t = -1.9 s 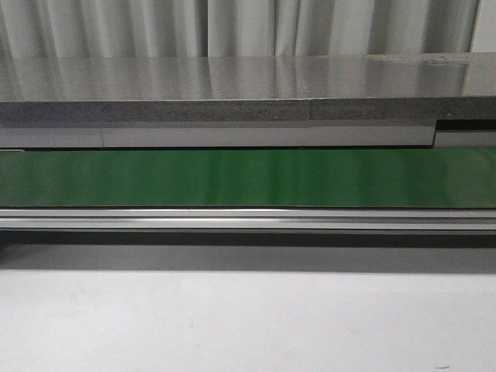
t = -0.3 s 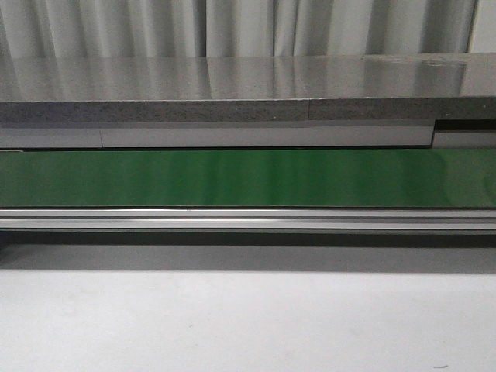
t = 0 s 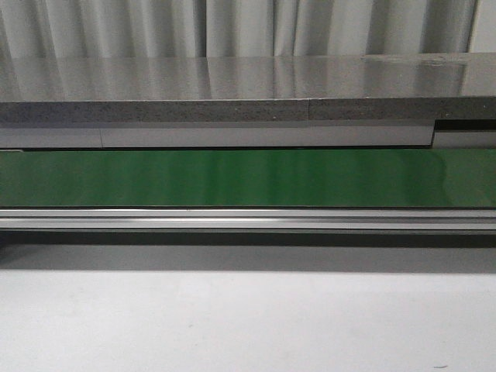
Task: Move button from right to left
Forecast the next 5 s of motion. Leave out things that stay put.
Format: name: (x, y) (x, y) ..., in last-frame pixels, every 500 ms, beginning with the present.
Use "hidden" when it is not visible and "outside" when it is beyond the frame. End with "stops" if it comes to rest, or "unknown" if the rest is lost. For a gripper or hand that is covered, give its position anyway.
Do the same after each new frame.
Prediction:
black push button with yellow cap: hidden hidden hidden (488, 159) (478, 164) (451, 167) (417, 167) (382, 167) (347, 167) (311, 167) (276, 167)

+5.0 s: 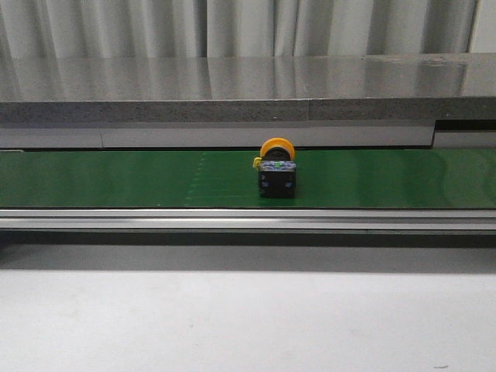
black push button with yellow cap: (276, 167) (243, 167) (211, 167) (178, 167) (145, 167) (112, 168) (79, 168) (51, 162) (31, 147) (12, 132) hidden

